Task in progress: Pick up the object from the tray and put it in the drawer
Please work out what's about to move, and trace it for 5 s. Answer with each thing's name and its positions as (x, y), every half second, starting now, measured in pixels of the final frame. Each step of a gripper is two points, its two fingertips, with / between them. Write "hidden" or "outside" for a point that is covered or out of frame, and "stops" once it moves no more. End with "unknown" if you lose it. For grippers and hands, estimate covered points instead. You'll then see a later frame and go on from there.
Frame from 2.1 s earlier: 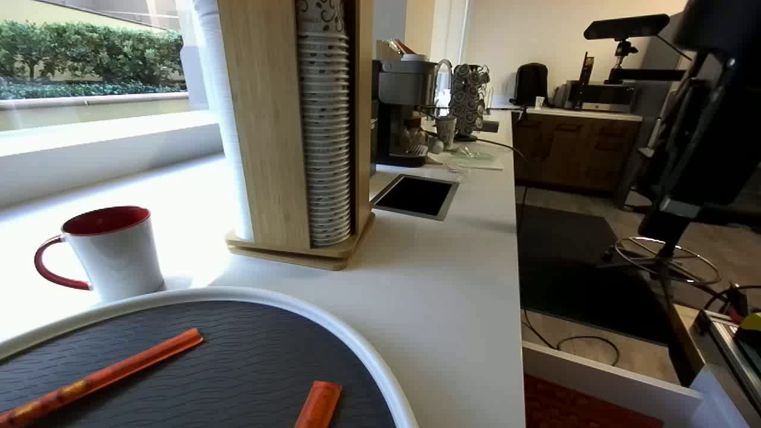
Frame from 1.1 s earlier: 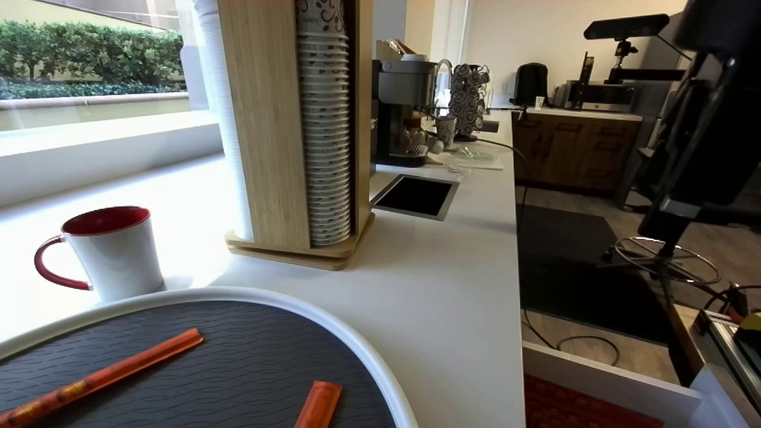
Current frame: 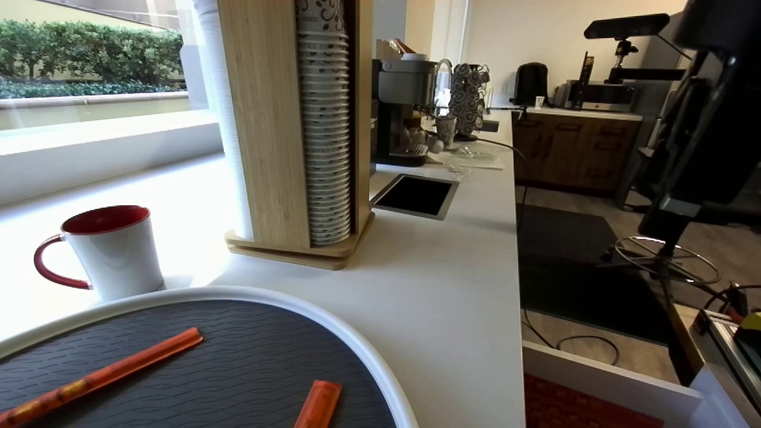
gripper: (653, 184)/(654, 234) (558, 158)/(550, 182) (495, 124)/(508, 146) (469, 83)/(515, 114) (455, 61)/(539, 100) (454, 64)/(537, 104) (436, 50)/(523, 94) (270, 69)/(382, 154) (274, 147)/(440, 240) (311, 190)/(466, 263) (284, 261)/(459, 340)

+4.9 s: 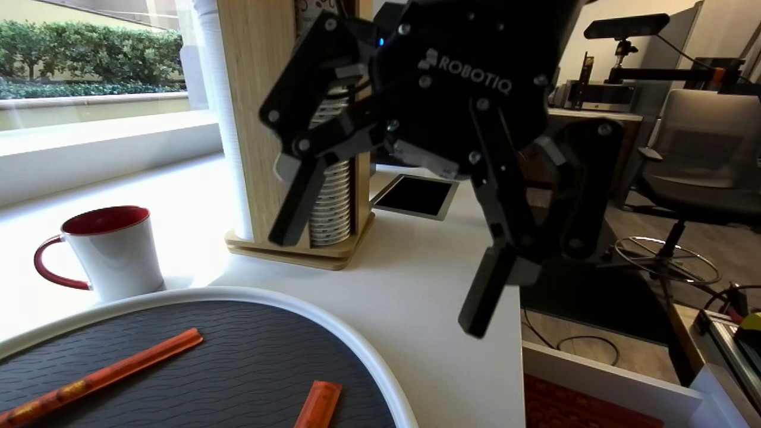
red chopstick packet: (316, 409) (316, 409) (316, 409) (316, 409) (316, 409) hidden hidden (358, 401) (495, 386) (645, 395) (656, 395)
gripper: (293, 239)/(462, 317) (258, 394)/outside outside outside outside outside outside outside (483, 336)/(484, 336) (671, 378)/(673, 379) (668, 374)/(670, 375)

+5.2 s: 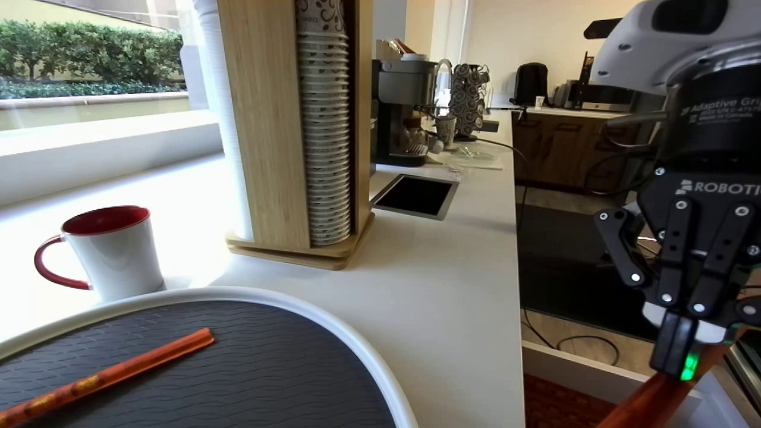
gripper: (668, 374)/(670, 375) (682, 415)/(684, 416) outside outside outside outside outside outside outside outside outside

